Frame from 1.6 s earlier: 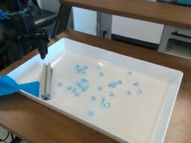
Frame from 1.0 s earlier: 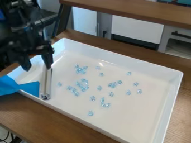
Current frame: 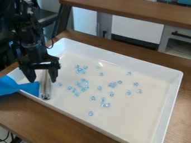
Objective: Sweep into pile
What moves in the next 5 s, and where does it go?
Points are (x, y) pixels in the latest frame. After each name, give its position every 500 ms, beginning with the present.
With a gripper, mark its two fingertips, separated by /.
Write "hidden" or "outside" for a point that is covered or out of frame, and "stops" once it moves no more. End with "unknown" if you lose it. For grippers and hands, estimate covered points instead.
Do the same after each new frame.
silver aluminium bar: (47, 81) (49, 81) (51, 81) (57, 82) (82, 85) (107, 87) (131, 89) (146, 87) (123, 64) (92, 79) (85, 94)
blue crystal beads: (97, 85) (98, 85) (98, 85) (99, 85) (103, 86) (115, 86) (131, 87) (144, 87) stops
black robot gripper: (32, 82)/(54, 82) (37, 83)/(55, 83) (42, 84)/(57, 85) (51, 86)/(63, 86) (77, 90)/(88, 89) (102, 92)/(113, 91) (127, 94)/(138, 92) (142, 91)/(154, 88) (119, 71)/(132, 67) (86, 85)/(99, 83) (79, 99)/(92, 98)

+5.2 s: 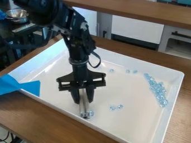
silver aluminium bar: (83, 99) (97, 99) (122, 97) (143, 95) (152, 93) (110, 67) (71, 67) (65, 68) (73, 71) (86, 69) (102, 72)
blue crystal beads: (145, 87) (145, 87) (144, 85) (144, 84) (146, 85) (146, 85) (146, 85) (146, 85) (146, 85) (147, 85) (149, 85)
black robot gripper: (77, 104)/(90, 102) (92, 104)/(104, 103) (117, 101)/(129, 99) (140, 98)/(151, 95) (148, 96)/(160, 93) (104, 73)/(117, 69) (66, 73)/(77, 72) (60, 73)/(71, 72) (68, 76)/(79, 76) (81, 74)/(92, 74) (97, 76)/(108, 76)

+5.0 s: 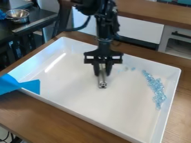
silver aluminium bar: (102, 72) (121, 78) (140, 85) (141, 81) (121, 70) (110, 69) (117, 75) (131, 81) (150, 87) (133, 77) (98, 75)
blue crystal beads: (149, 85) (152, 85) (154, 85) (156, 85) (156, 85) (156, 85) (156, 85) (157, 86) (158, 86) stops
black robot gripper: (97, 76)/(108, 76) (115, 83)/(127, 83) (133, 89)/(146, 91) (134, 85)/(147, 86) (115, 74)/(127, 75) (104, 73)/(115, 74) (111, 79)/(122, 80) (125, 85)/(136, 86) (143, 91)/(155, 93) (127, 80)/(140, 81) (92, 80)/(104, 79)

